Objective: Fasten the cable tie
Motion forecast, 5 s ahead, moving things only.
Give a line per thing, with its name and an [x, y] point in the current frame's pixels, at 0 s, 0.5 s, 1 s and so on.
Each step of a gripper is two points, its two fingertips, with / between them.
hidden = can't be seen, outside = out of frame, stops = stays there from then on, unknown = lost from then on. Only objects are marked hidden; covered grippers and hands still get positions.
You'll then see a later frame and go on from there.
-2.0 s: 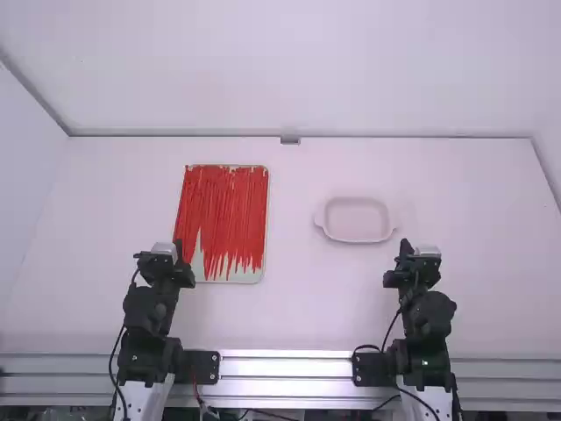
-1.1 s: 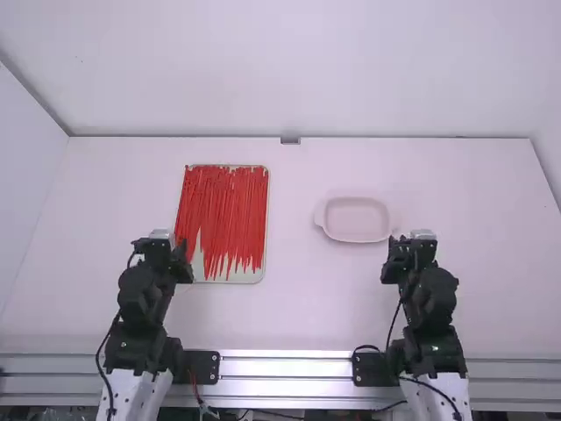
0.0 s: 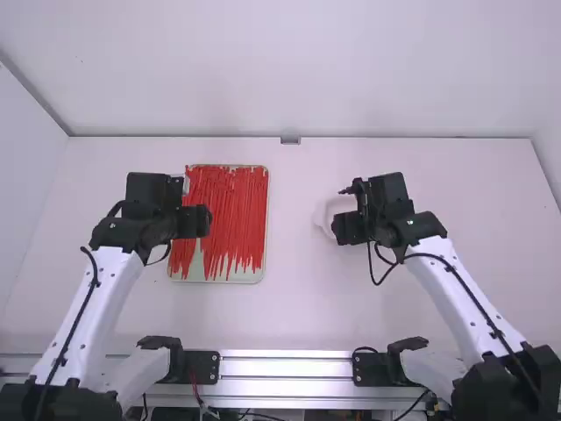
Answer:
robot's left gripper: [180, 219]/[212, 217] [167, 205]/[205, 202] [173, 204]/[209, 201] [181, 196]/[215, 193] [183, 167]/[217, 163] [200, 182]/[224, 179] [208, 192]/[224, 190] [209, 185]/[223, 183] [212, 190]/[224, 189] stops
robot's right gripper: [333, 227]/[363, 220] [316, 214]/[348, 206] [315, 209]/[348, 199] [314, 207]/[347, 198] [314, 201]/[348, 191] [313, 198]/[347, 189] [307, 194]/[339, 185] [294, 192]/[325, 181] stops

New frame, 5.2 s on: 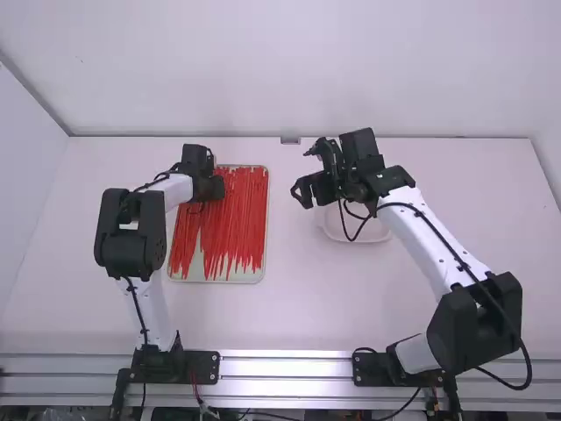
red cable tie: [205, 212] [205, 212] [205, 212] [205, 212] [205, 212] [206, 213] [207, 213] [208, 214] [204, 218] [199, 224] [203, 223]
robot's left gripper: [214, 191]/[220, 190] [213, 191]/[219, 191] [213, 190]/[219, 190] [213, 189]/[219, 189] [213, 188]/[219, 188] [213, 191]/[219, 191] [215, 191]/[217, 191] [217, 193]/[218, 193] [210, 177]/[211, 177] [186, 149]/[187, 149] [194, 177]/[195, 177]
robot's right gripper: [292, 191]/[323, 179] [293, 191]/[323, 179] [293, 191]/[323, 179] [293, 191]/[323, 179] [292, 191]/[323, 179] [293, 191]/[323, 179] [293, 191]/[323, 179] [293, 193]/[323, 181] [293, 193]/[323, 181] [291, 192]/[321, 180] [271, 199]/[294, 182]

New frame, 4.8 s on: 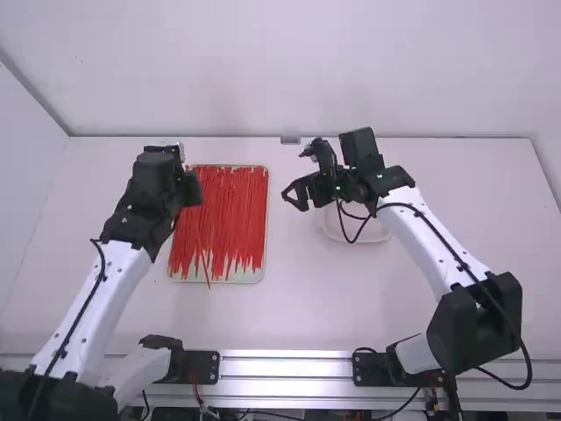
red cable tie: [196, 227] [214, 218] [252, 209] [256, 209] [261, 209] [301, 169] [305, 149] [288, 160] stops
robot's left gripper: [189, 176]/[190, 175] [206, 160]/[207, 160] [240, 153]/[241, 153] [244, 153]/[245, 153] [233, 163]/[249, 162] [215, 109]/[240, 125] [270, 100]/[272, 136] [286, 111]/[283, 136] [291, 122]/[289, 134] [294, 129]/[294, 133] [294, 130]/[294, 131]
robot's right gripper: [283, 195]/[309, 182] [251, 205]/[270, 184] [239, 206]/[253, 188] [246, 197]/[246, 197] [254, 193]/[254, 193] [291, 160]/[291, 160] [296, 145]/[296, 145] [278, 156]/[278, 156] stops

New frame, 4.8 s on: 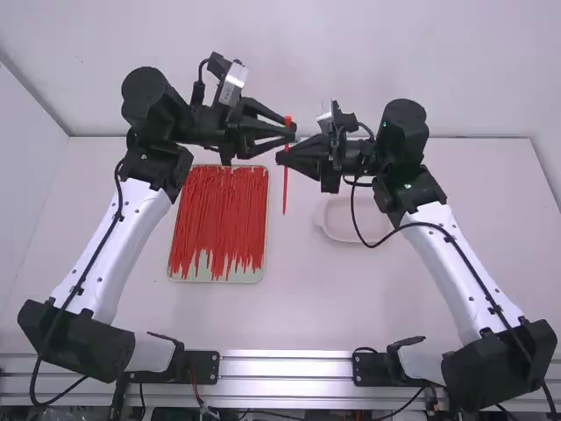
red cable tie: [286, 164] [286, 163] [273, 153] [263, 143] [261, 138] [262, 154] [261, 168] [258, 172] [261, 170] stops
robot's left gripper: [294, 128]/[293, 135] [294, 127]/[294, 127] [270, 104]/[270, 104] [257, 88]/[257, 88] [256, 82]/[256, 82] [259, 97]/[259, 97] [261, 104]/[261, 104] stops
robot's right gripper: [277, 158]/[277, 158] [277, 157]/[277, 157] [278, 179]/[278, 153] [279, 180]/[283, 139] [280, 186]/[286, 138] [285, 198]/[284, 147] [276, 202]/[267, 161] [263, 204]/[254, 185] [265, 205]/[260, 193] [262, 201]/[262, 201] [263, 200]/[263, 200]

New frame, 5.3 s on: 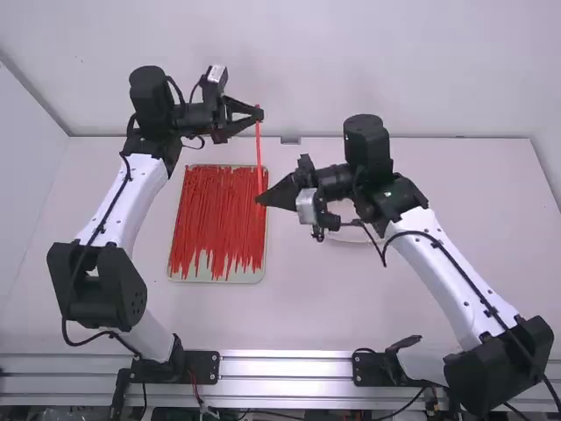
red cable tie: [259, 164] [261, 155] [264, 140] [263, 141] [258, 144] [255, 144] [257, 142] [264, 142] stops
robot's left gripper: [262, 113]/[262, 113] [264, 124]/[264, 124] [266, 125]/[266, 125] [265, 121]/[265, 121] [259, 122]/[259, 122] [257, 119]/[257, 119] [259, 119]/[259, 119] [267, 119]/[267, 119] stops
robot's right gripper: [257, 201]/[257, 201] [259, 181]/[259, 181] [265, 139]/[265, 139] [263, 151]/[263, 151] [259, 158]/[259, 158] [256, 162]/[256, 162] [259, 156]/[259, 156] [264, 151]/[264, 151] stops

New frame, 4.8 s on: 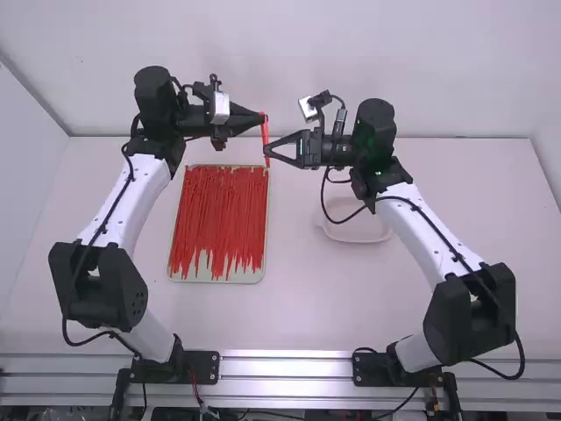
red cable tie: [266, 141] [266, 140] [266, 141] [266, 142] [268, 143] [271, 144] [274, 145] [278, 148] [283, 153] [287, 157] [288, 155]
robot's left gripper: [267, 118]/[267, 118] [268, 117]/[268, 117] [270, 119]/[270, 119] [271, 121]/[271, 121] [274, 127]/[274, 127] [276, 130]/[276, 130] [281, 131]/[281, 131] [284, 135]/[284, 135] [284, 139]/[284, 139] [294, 148]/[294, 148] [296, 147]/[296, 147]
robot's right gripper: [265, 149]/[265, 149] [265, 151]/[265, 151] [265, 152]/[265, 152] [265, 152]/[265, 152] [265, 147]/[265, 147] [266, 144]/[266, 144] [271, 142]/[271, 142] [275, 139]/[275, 140] [287, 135]/[287, 138] [292, 126]/[292, 129] [289, 129]/[289, 129]

